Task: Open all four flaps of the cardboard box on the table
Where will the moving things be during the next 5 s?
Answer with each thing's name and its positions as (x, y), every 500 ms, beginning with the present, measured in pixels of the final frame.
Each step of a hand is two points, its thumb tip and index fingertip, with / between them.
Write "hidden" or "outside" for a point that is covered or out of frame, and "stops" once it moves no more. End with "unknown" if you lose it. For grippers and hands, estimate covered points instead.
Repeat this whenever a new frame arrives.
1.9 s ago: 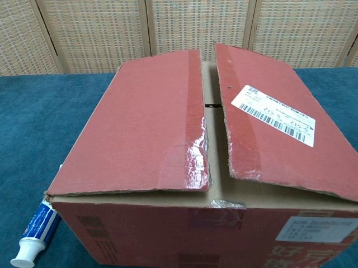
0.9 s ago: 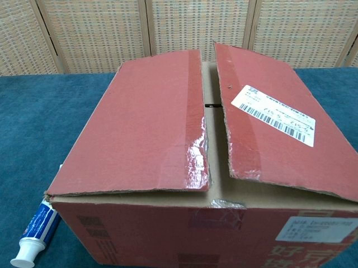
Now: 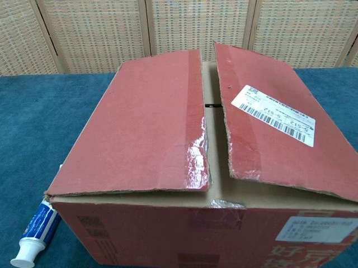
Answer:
right robot hand: outside (240, 0)/(187, 39) (234, 36)/(193, 75) (238, 44)/(202, 84) (238, 44)/(206, 86) (243, 17)/(211, 66) (265, 0)/(232, 46) (298, 0)/(265, 21) outside outside outside

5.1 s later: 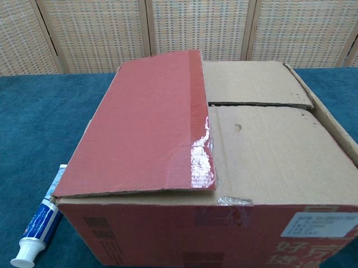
red cardboard box: (210, 160) (210, 160) (210, 160) (210, 160) (210, 160) (210, 160) (210, 160) (210, 159) (209, 157) (206, 154) (200, 151)
left robot hand: outside (0, 64)/(14, 22) (32, 47)/(101, 4) (162, 22)/(190, 18) (203, 25)/(224, 63) (232, 60)/(244, 94) (221, 77)/(214, 113) (208, 54)/(201, 93) (181, 14)/(178, 58) (137, 0)/(138, 31) (80, 0)/(85, 20)

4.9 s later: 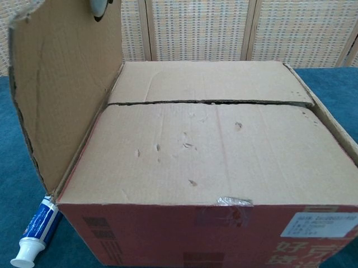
red cardboard box: (200, 151) (197, 154) (199, 161) (200, 163) (200, 163) (200, 163) (200, 163) (200, 163) (199, 162) (199, 153) (199, 148)
left robot hand: (92, 0)/(97, 16) (32, 0)/(38, 33) (33, 0)/(60, 35) (76, 46)/(118, 22) (101, 82)/(148, 34) (117, 104)/(163, 51) (125, 107)/(167, 55) (129, 107)/(168, 53) (128, 83)/(165, 24) (129, 38)/(163, 3) (134, 8)/(165, 0)

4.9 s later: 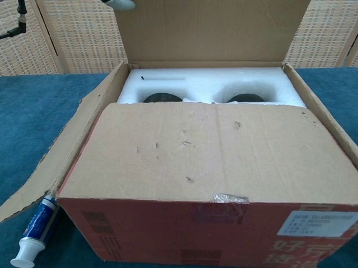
red cardboard box: (199, 147) (199, 148) (199, 159) (199, 161) (199, 161) (199, 161) (199, 161) (199, 161) (199, 159) (198, 152) (196, 147)
left robot hand: (134, 6)/(165, 0) (136, 20)/(165, 0) (133, 27)/(161, 0) (137, 16)/(142, 33) (143, 36)/(142, 61) (149, 65)/(148, 86) (152, 89)/(150, 103) (148, 84)/(147, 103) (138, 31)/(147, 78) (128, 1)/(146, 46) (106, 0)/(137, 36)

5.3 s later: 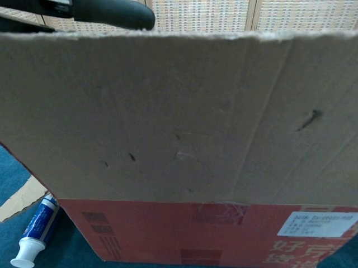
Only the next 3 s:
red cardboard box: (193, 147) (195, 161) (197, 165) stops
left robot hand: (84, 0)/(129, 42) (39, 0)/(95, 106) (22, 8)/(73, 0) (77, 49)/(78, 0) (0, 39)/(44, 34) outside outside

